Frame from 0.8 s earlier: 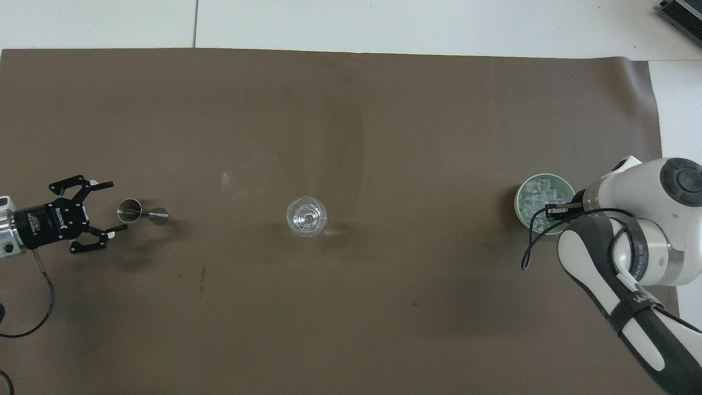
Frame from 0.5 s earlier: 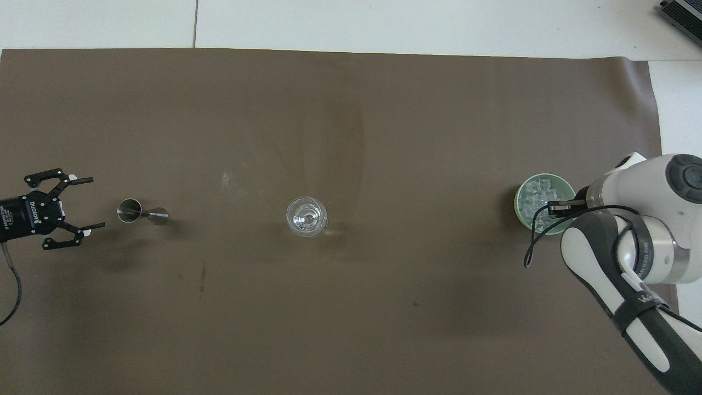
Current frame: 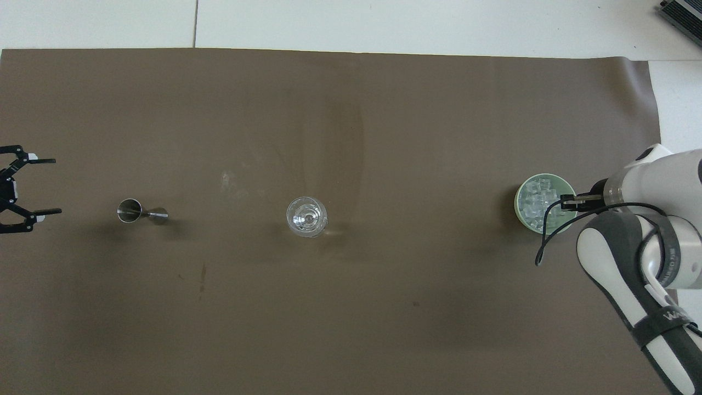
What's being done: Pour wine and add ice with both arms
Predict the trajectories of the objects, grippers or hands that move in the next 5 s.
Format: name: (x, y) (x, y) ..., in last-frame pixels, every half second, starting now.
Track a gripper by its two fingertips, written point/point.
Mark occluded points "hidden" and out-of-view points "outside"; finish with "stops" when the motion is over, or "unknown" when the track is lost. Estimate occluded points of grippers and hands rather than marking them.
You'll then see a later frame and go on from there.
clear ice cube: (559, 195) (556, 182) (538, 176) (488, 180) hidden hidden hidden hidden hidden hidden hidden
robot's left gripper: (49, 159)/(55, 206) (45, 134)/(41, 183) (65, 133)/(42, 180) (71, 155)/(25, 186) (64, 174)/(7, 187) (73, 183)/(13, 191) (79, 187)/(18, 192) (75, 185)/(11, 188) (69, 182)/(4, 181) (71, 185)/(5, 183) (82, 190)/(17, 187)
robot's right gripper: (573, 208)/(559, 208) (574, 195)/(559, 196) (548, 180)/(531, 182) (491, 195)/(474, 198) (415, 196)/(398, 195) (343, 209)/(328, 203) (313, 215)/(297, 209) (304, 221)/(288, 215) (305, 215)/(290, 210) (314, 218)/(283, 207) (316, 219)/(282, 206)

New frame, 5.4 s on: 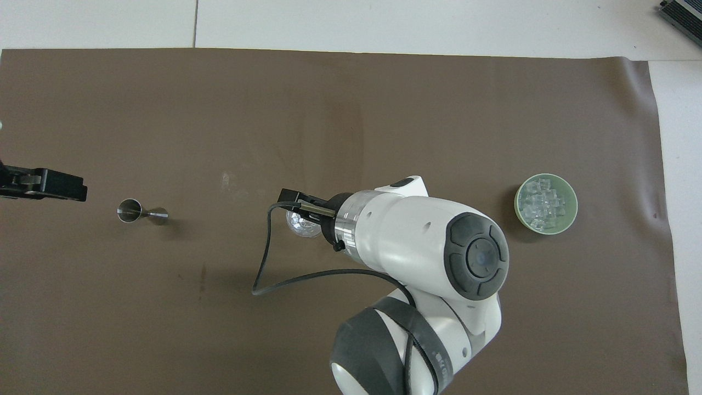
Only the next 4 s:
robot's right gripper: (328, 218)/(288, 202) (418, 229)/(369, 214) (499, 243)/(443, 234) (540, 237)/(483, 230) (583, 233)/(523, 225) (669, 230)/(602, 224) (687, 211)/(618, 205) (682, 204)/(614, 199) (674, 206)/(607, 202)

